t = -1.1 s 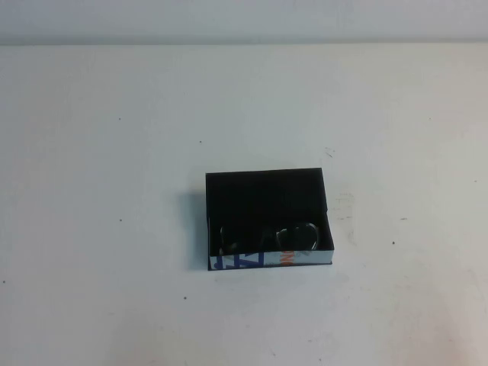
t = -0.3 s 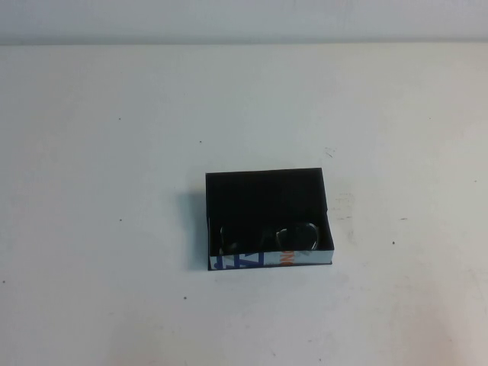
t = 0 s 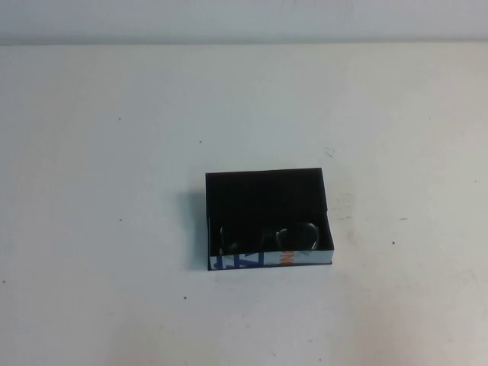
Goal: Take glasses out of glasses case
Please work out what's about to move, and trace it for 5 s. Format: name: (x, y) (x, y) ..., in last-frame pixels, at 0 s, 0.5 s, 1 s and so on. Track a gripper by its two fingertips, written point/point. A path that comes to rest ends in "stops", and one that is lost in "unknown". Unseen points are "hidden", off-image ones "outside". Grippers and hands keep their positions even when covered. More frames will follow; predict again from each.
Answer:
black-framed glasses: (269, 239) (270, 241) (271, 249) (271, 249) (271, 247) (271, 246) (326, 187) (381, 194) (412, 265) (407, 256) (407, 256)
black robot gripper: outside outside (336, 209)/(357, 224) (281, 259)/(303, 259) (279, 253)/(296, 259) (276, 247)/(290, 259) (316, 173)/(328, 194) (363, 162)/(376, 191) (397, 219)/(413, 253) (425, 183)/(428, 211) outside

